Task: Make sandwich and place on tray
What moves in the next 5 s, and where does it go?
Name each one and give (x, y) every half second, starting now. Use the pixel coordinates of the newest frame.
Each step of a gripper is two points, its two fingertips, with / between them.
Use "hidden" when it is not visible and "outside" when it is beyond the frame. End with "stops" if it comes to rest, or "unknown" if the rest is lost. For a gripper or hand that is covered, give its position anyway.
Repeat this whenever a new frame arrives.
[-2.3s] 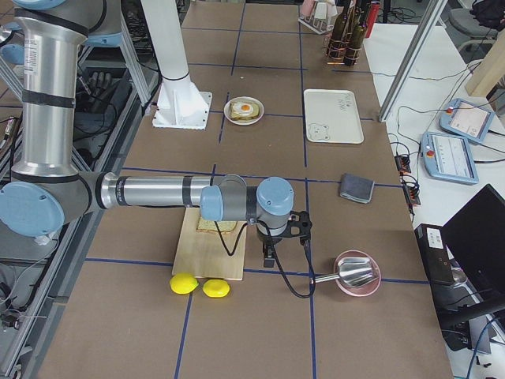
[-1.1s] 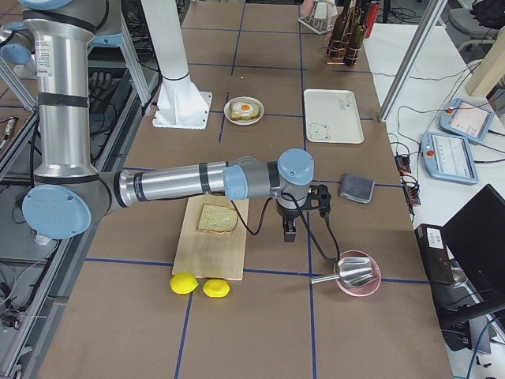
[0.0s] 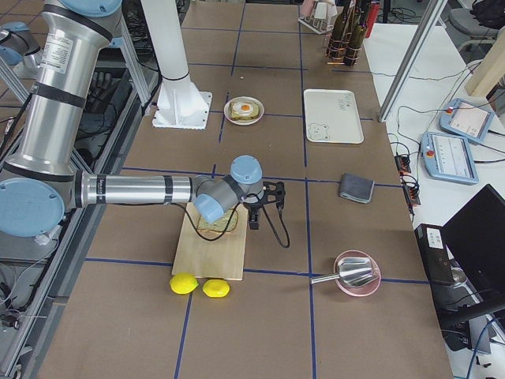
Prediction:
robot's left gripper: outside/(290, 3) (290, 10)/(288, 15) (289, 14)/(287, 19) (289, 14)/(287, 19) (289, 14)/(287, 19) (289, 14)/(287, 18) (289, 14)/(287, 18) (289, 14)/(287, 18) (289, 14)/(287, 18) (288, 20)/(286, 25) (281, 39)/(281, 42)
robot's right gripper: (256, 203)/(255, 225) (240, 209)/(237, 232) (234, 208)/(230, 230) (220, 216)/(216, 237) (217, 220)/(213, 237) (216, 221)/(213, 235) (215, 226)/(214, 231) (216, 220)/(216, 222) (224, 205)/(224, 206) (245, 174)/(245, 175) (267, 131)/(267, 132)

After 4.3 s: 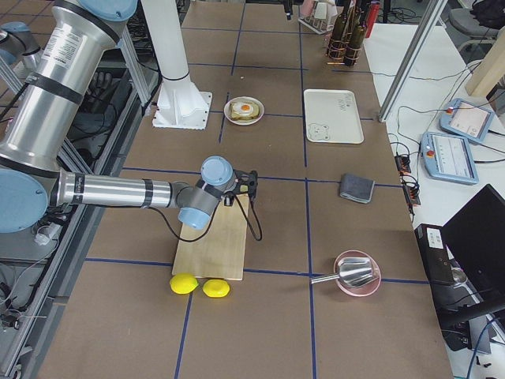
robot's left gripper: (289, 15)/(287, 20) (284, 30)/(283, 34) (280, 46)/(280, 48) (279, 49)/(280, 52) (279, 51)/(280, 53) (278, 54)/(279, 56) (271, 67)/(273, 69) (258, 83)/(260, 88) (249, 92)/(250, 96) (244, 95)/(245, 99) (243, 97)/(243, 100)
robot's right gripper: (234, 191)/(234, 192) (257, 151)/(257, 153) (272, 114)/(272, 115) (257, 97)/(257, 98) (245, 101)/(245, 102) (245, 103)/(244, 108) (257, 94)/(253, 111) (267, 101)/(264, 117) stops

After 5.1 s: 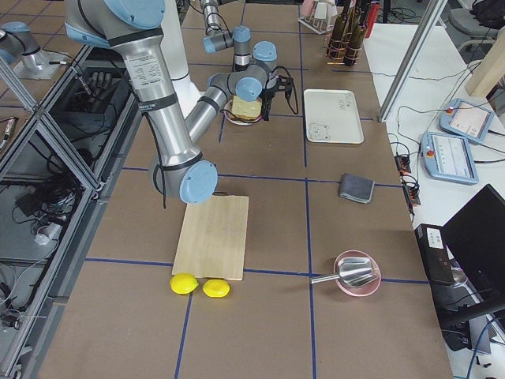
bread slice: (245, 107) (246, 107) (246, 107) (262, 102) (284, 96) (306, 98) (329, 100) (336, 105) stops
white plate with egg on toast: (244, 111) (244, 110) (245, 110) (259, 106) (279, 100) (303, 102) (325, 104) (333, 109) stops
robot's left gripper: (242, 98)/(243, 100) (240, 100)/(240, 101) (240, 96)/(240, 97) (248, 91)/(248, 92) (265, 91)/(265, 91) (288, 96)/(288, 96) (307, 97)/(308, 97) (314, 102)/(315, 102) (314, 102)/(317, 103) (303, 88)/(314, 90) (300, 55)/(306, 60)
robot's right gripper: (269, 104)/(266, 120) (269, 105)/(266, 121) (271, 110)/(268, 126) (268, 127)/(269, 142) (270, 148)/(274, 165) (274, 163)/(277, 182) (275, 175)/(279, 196) (276, 177)/(280, 198) (277, 177)/(281, 198) (279, 178)/(283, 200) (284, 195)/(290, 217)

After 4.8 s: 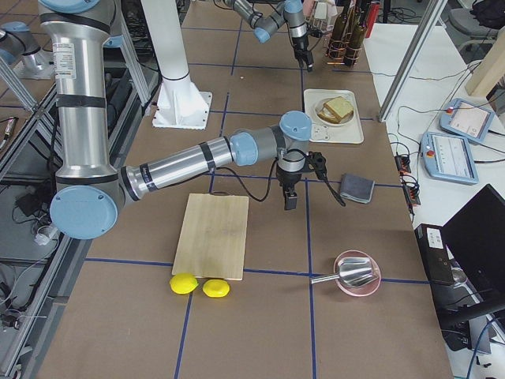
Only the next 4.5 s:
robot's left gripper: (300, 67)/(308, 71) (301, 29)/(303, 35) outside/(300, 5) outside outside outside outside outside stops
robot's right gripper: (282, 187)/(287, 209) (287, 216)/(294, 240) (278, 236)/(284, 263) (276, 233)/(280, 261) (273, 232)/(276, 261) (273, 232)/(276, 261) (273, 234)/(275, 262) (271, 236)/(273, 265) (266, 242)/(266, 271) (268, 243)/(265, 272)

